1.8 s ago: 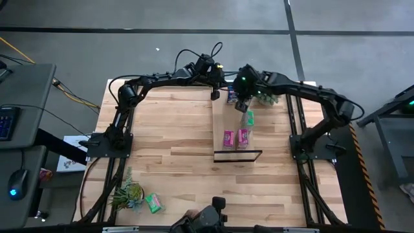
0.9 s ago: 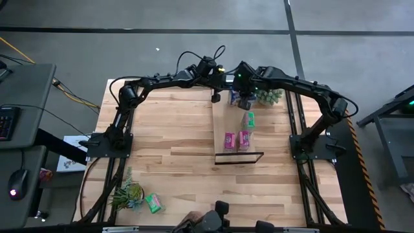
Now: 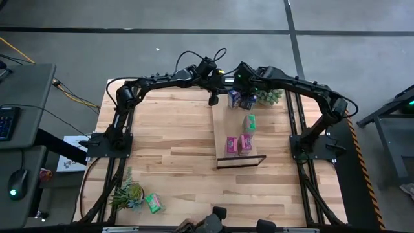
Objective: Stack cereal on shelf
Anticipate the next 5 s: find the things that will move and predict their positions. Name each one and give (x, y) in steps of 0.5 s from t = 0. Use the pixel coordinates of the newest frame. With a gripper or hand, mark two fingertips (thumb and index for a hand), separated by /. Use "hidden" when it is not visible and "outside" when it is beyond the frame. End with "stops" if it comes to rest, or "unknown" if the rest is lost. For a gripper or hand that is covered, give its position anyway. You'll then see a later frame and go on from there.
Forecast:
human hand: (191, 226)/(195, 222) (190, 227)/(195, 223) (192, 230)/(197, 226) (200, 230)/(207, 225) (202, 231)/(208, 227) (200, 231)/(205, 229) (201, 231)/(207, 229) (203, 231)/(209, 230) (201, 232)/(206, 230) (202, 232)/(208, 230) outside
robot's left gripper: (228, 94)/(228, 94) (228, 94)/(228, 94) (229, 97)/(229, 97) (229, 96)/(229, 96) (227, 97)/(227, 97) (231, 96)/(231, 96) (231, 98)/(231, 98) (232, 100)/(232, 100) (235, 101)/(235, 101) (237, 97)/(237, 97) (237, 98)/(237, 98)
robot's right gripper: (242, 93)/(242, 93) (242, 94)/(242, 94) (243, 93)/(243, 93) (242, 87)/(242, 87) (246, 83)/(246, 83) (248, 82)/(248, 82) (259, 100)/(259, 100) (258, 102)/(258, 102) (255, 100)/(255, 100) stops

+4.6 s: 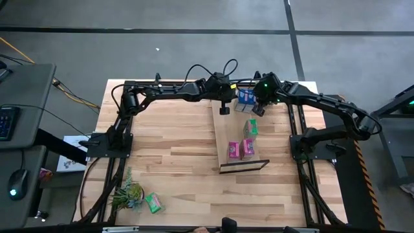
human hand: (202, 232)/(208, 230) outside outside outside (191, 232)/(196, 231) (198, 232)/(210, 229) outside outside outside outside outside
robot's left gripper: (237, 96)/(237, 96) (238, 99)/(238, 99) (235, 100)/(235, 100) (234, 98)/(234, 98) (229, 95)/(229, 95) (229, 91)/(229, 91) (224, 105)/(224, 105) (214, 136)/(214, 136) (218, 141)/(218, 141) (224, 149)/(224, 149) (226, 149)/(226, 149)
robot's right gripper: (255, 98)/(255, 98) (253, 98)/(253, 98) (253, 98)/(253, 98) (255, 98)/(255, 98) (260, 100)/(260, 100) (267, 99)/(267, 99) (265, 110)/(265, 110) stops

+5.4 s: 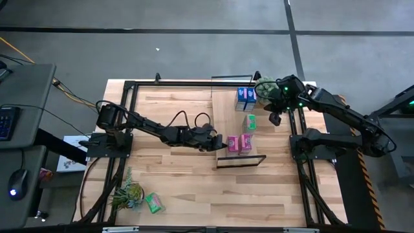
robot's left gripper: (226, 146)/(226, 146) (226, 149)/(226, 149) (232, 153)/(232, 153) (231, 146)/(231, 146) (231, 141)/(231, 141) (220, 115)/(220, 115) (190, 139)/(190, 139) (184, 158)/(180, 169) (164, 192)/(154, 203) (159, 209)/(148, 217) (160, 202)/(149, 209)
robot's right gripper: (264, 109)/(264, 109) (263, 108)/(263, 108) (263, 108)/(263, 108) (267, 114)/(267, 114) (265, 123)/(265, 123) (267, 118)/(267, 118) (262, 114)/(262, 114) (259, 111)/(259, 111) (257, 108)/(257, 108) stops

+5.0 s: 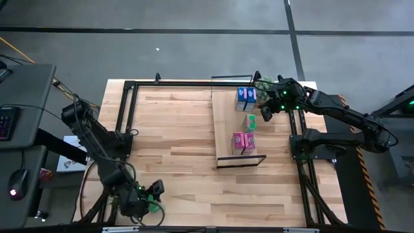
green cereal box: (155, 203) (155, 203) (158, 203) (163, 194) (179, 172) (201, 148) (224, 123) (226, 124) (227, 125) stops
robot's left gripper: (160, 202)/(149, 209) (163, 200)/(151, 205) (163, 199)/(153, 204) (167, 193)/(162, 196) (181, 137)/(178, 142) (212, 121)/(208, 125) (224, 118)/(220, 122) (227, 117)/(223, 121) stops

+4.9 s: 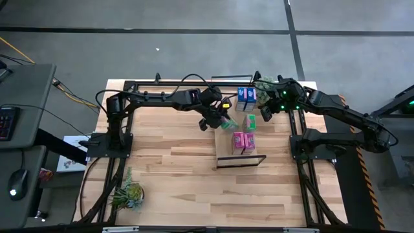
green cereal box: (229, 124) (230, 123) (235, 119) (238, 118) (237, 118) (237, 118) (237, 118) (237, 119) (238, 120) stops
robot's left gripper: (229, 119)/(224, 123) (231, 117)/(225, 122) (233, 117)/(226, 123) (234, 114)/(226, 121) (226, 93)/(223, 100) (231, 101)/(231, 101) (233, 100)/(233, 100) (236, 105)/(236, 105) (237, 108)/(237, 108) (237, 112)/(237, 112) (230, 101)/(230, 101)

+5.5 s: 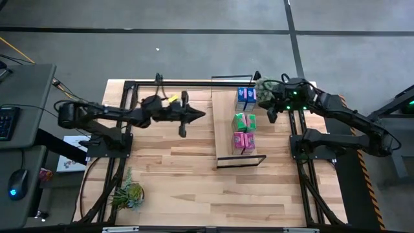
robot's left gripper: (206, 113)/(206, 113) (195, 129)/(195, 129) (178, 126)/(178, 126) (168, 134)/(168, 134) (162, 142)/(162, 142) stops
robot's right gripper: (258, 105)/(258, 105) (267, 105)/(267, 105) (268, 105)/(268, 105) (268, 105)/(268, 105) (275, 108)/(275, 108) (274, 120)/(274, 120) (269, 119)/(269, 119) (262, 125)/(262, 125) (260, 135)/(260, 135) stops

